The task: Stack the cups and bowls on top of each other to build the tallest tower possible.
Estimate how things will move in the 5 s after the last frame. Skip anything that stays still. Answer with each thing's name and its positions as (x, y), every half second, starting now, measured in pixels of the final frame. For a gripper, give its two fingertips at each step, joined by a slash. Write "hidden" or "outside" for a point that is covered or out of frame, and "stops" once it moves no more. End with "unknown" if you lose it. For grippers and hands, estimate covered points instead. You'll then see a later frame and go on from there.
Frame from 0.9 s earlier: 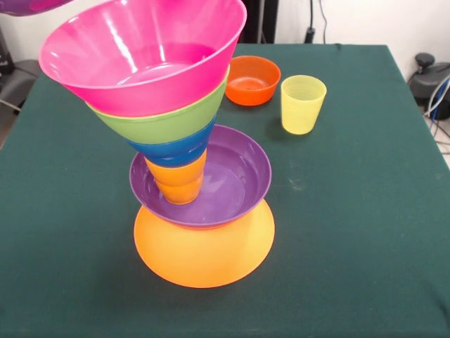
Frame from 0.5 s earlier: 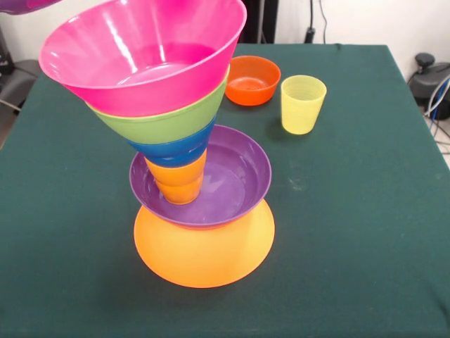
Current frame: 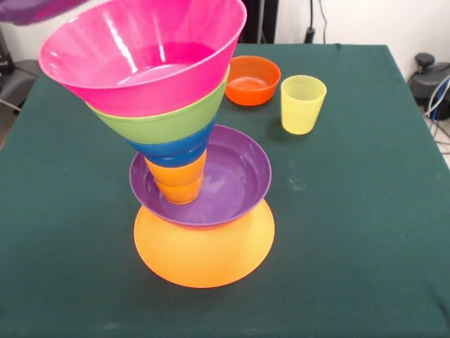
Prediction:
shallow purple bowl: (32, 4) (105, 9) (143, 20) (115, 19) (108, 15) (123, 6) (123, 2) (122, 7) (124, 13) (120, 20) (145, 31)
gripper: outside outside outside (229, 0)/(229, 0) outside outside outside outside outside (225, 1)/(225, 1) (244, 18)/(244, 18)

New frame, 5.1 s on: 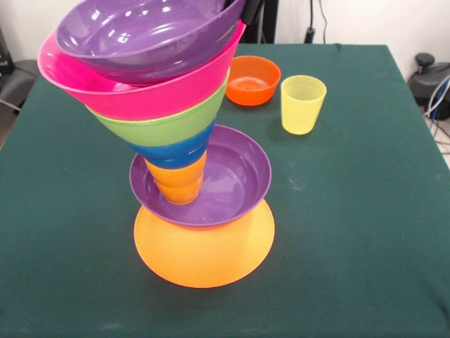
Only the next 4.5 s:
shallow purple bowl: (151, 34) (141, 31) (135, 30) (157, 54) hidden (70, 90) (65, 86) (62, 82) stops
large pink bowl: (143, 57) (144, 54) (144, 53) (159, 46) (116, 37) (102, 75) (95, 91) stops
green bowl: (157, 101) (158, 100) (158, 99) (164, 94) (131, 75) (139, 130) (142, 151) stops
small blue bowl: (171, 139) (171, 138) (172, 137) (172, 134) (148, 106) (118, 214) (58, 302) hidden hidden hidden
orange cup: (177, 175) (177, 173) (177, 173) (177, 172) (173, 154) (257, 278) hidden hidden hidden hidden
shallow purple bowl: (200, 177) (200, 177) (200, 177) (200, 177) (197, 171) (241, 235) (258, 261) stops
gripper: (244, 19)/(244, 19) (231, 18)/(231, 18) (227, 17)/(227, 17) (249, 21)/(206, 7) (251, 20)/(207, 5) (258, 31)/(213, 18) (284, 39)/(235, 27) (291, 47)/(243, 37) (287, 89)/(243, 81) (288, 119)/(245, 113)

